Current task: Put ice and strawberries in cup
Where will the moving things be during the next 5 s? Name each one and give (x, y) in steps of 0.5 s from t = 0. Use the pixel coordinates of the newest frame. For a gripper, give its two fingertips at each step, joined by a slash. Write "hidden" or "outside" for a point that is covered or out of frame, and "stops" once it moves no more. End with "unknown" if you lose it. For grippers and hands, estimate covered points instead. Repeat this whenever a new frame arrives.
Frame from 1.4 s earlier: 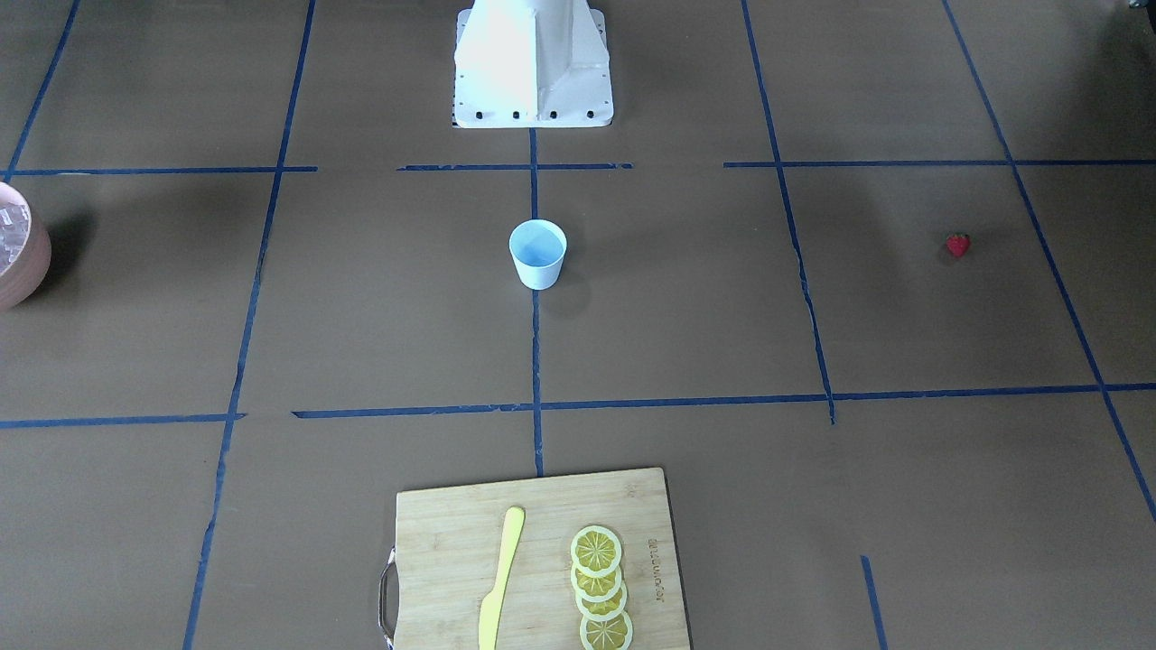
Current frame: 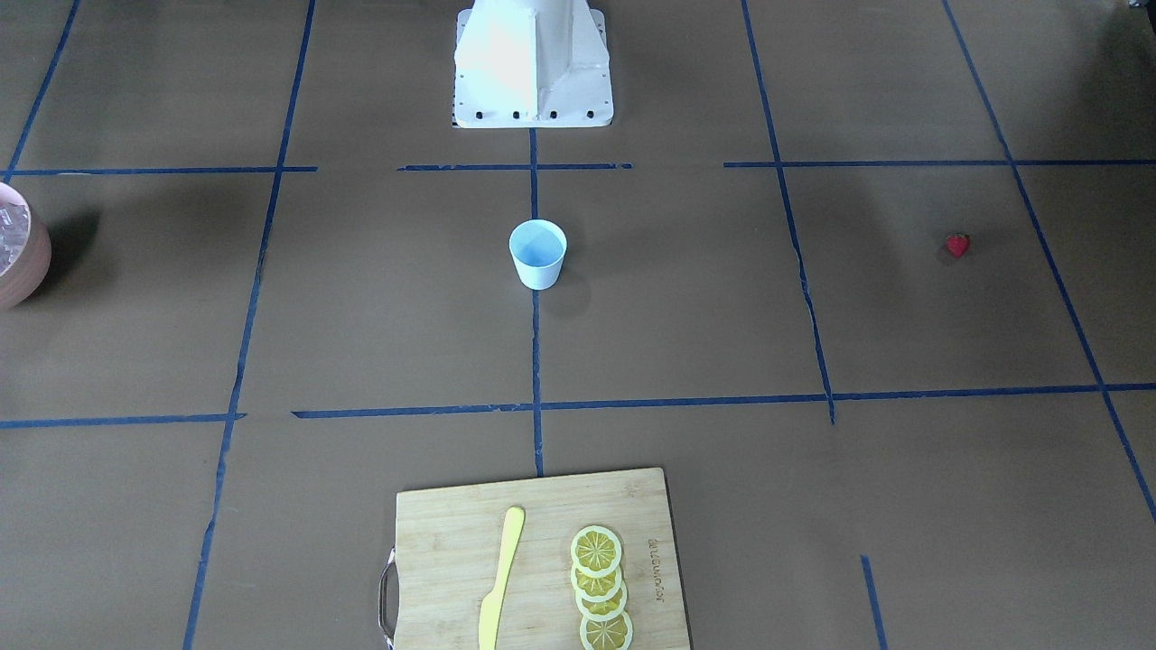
clear ice cube: hidden hidden hidden hidden hidden hidden hidden hidden (368, 288) (486, 254) hidden
robot's right gripper: outside outside outside outside outside outside (81, 325)/(61, 333) (238, 311)/(219, 318) (387, 283)/(370, 288) (501, 254)/(484, 257) (547, 242)/(531, 244)

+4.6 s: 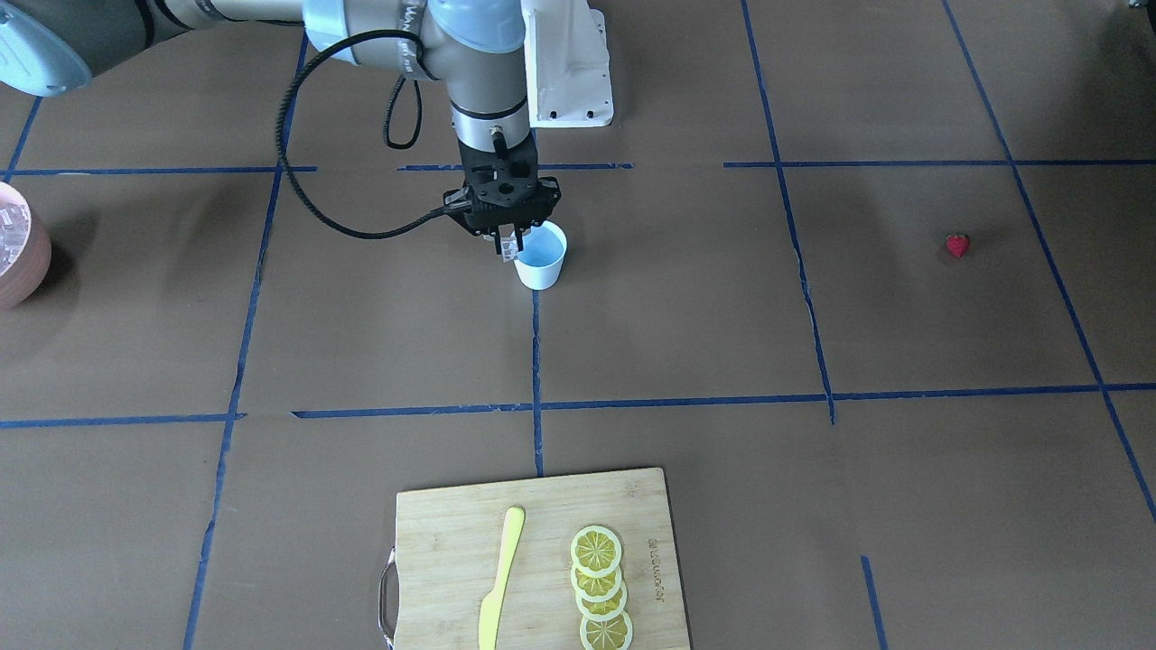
robot's right gripper: (518, 251)/(502, 253) (547, 242)/(532, 244) (560, 236)/(514, 243) (573, 229)/(508, 239) (475, 251)/(405, 268) (234, 265)/(156, 301) (51, 241)/outside outside outside outside outside

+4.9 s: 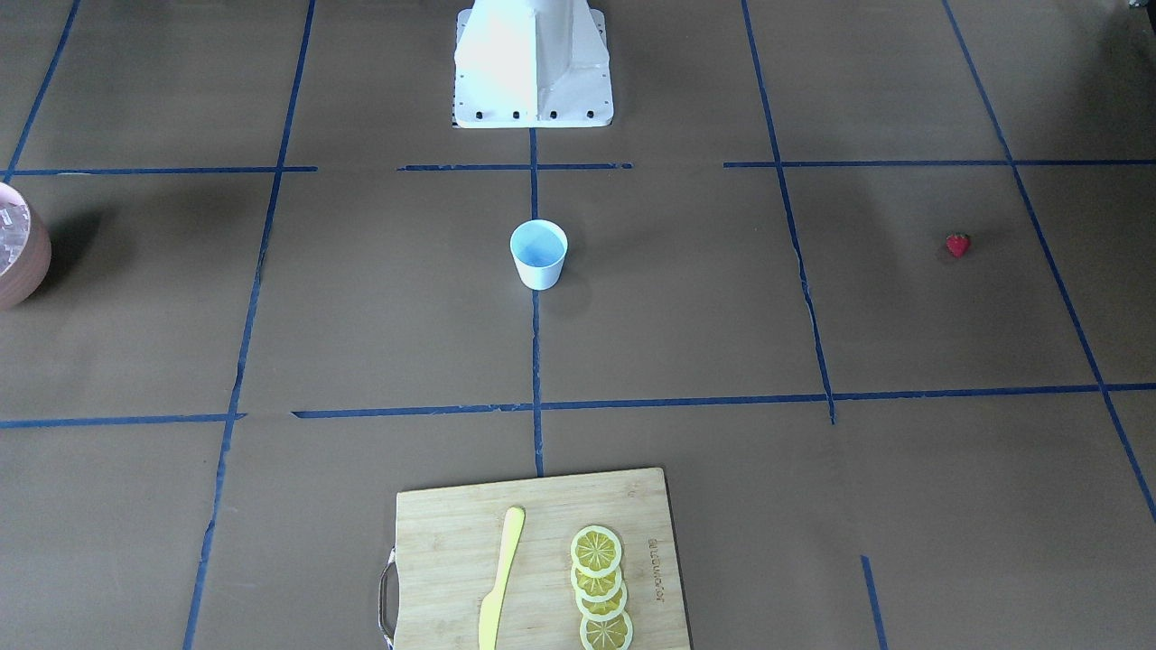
clear ice cube: hidden hidden hidden hidden hidden hidden hidden (127, 265) (340, 257) (479, 251) (551, 247)
robot's right gripper: outside outside outside outside outside outside (2, 244)/outside (148, 268)/(122, 276) (368, 262)/(344, 265) (525, 258)/(502, 258) (564, 257)/(543, 255)

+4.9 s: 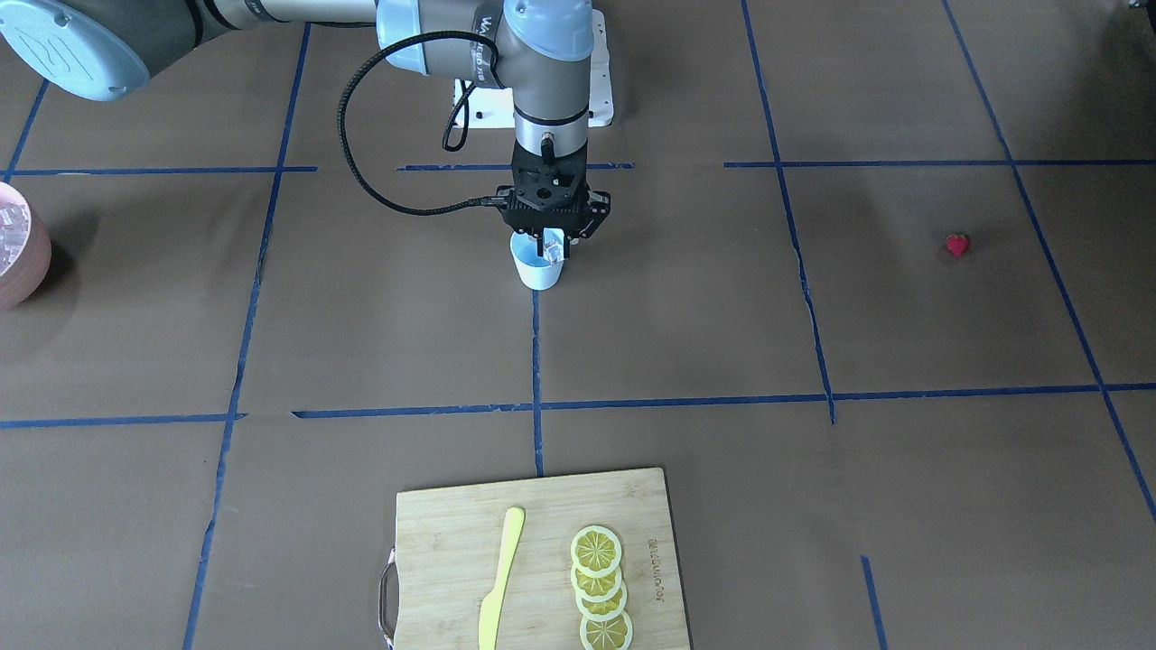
robot's right gripper: (566, 258)/(544, 256) (557, 256)/(536, 254) (553, 249)/(525, 246) (569, 226)/(504, 222) (463, 222)/(389, 231) (286, 218)/(204, 240) (90, 209)/(6, 239) outside outside outside outside

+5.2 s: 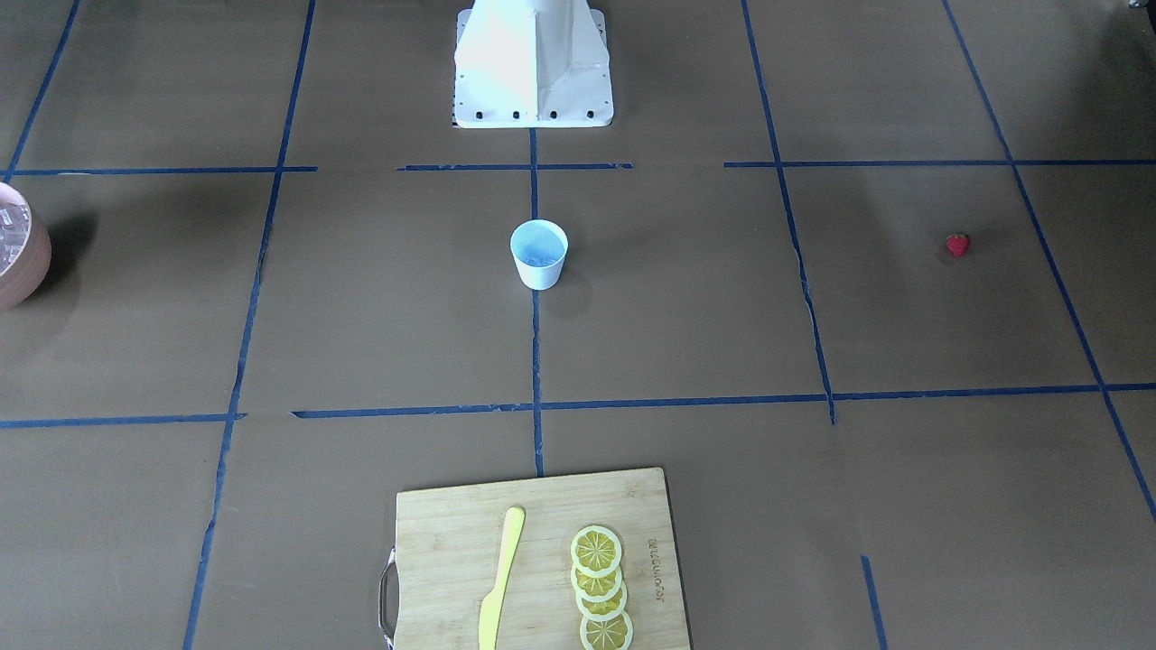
clear ice cube: hidden hidden hidden hidden hidden hidden (352, 249) (405, 246) (494, 240) (548, 242) (540, 256)
robot's right gripper: outside outside outside outside outside (103, 270)/(81, 277) (294, 265)/(273, 269) (449, 240)/(430, 242) (550, 242)/(532, 243) (560, 243)/(542, 243) (555, 244)/(532, 244)

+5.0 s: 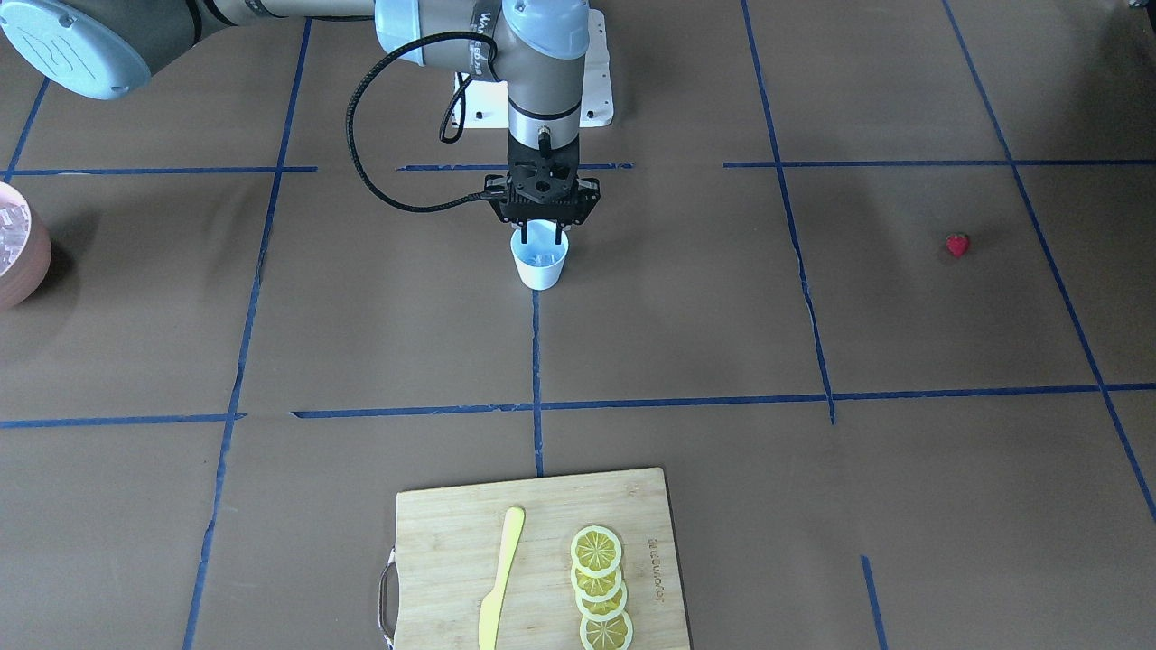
robot's left gripper: outside outside outside outside outside outside outside/(1137, 236) (1105, 254)/(1040, 235) (1030, 251)/(971, 240) (1003, 254)/(947, 244) (992, 253)/(939, 243)
robot's right gripper: (555, 244)/(531, 244) (576, 238)/(512, 237) (503, 280)/(427, 286) (265, 332)/(175, 353) outside outside outside stops

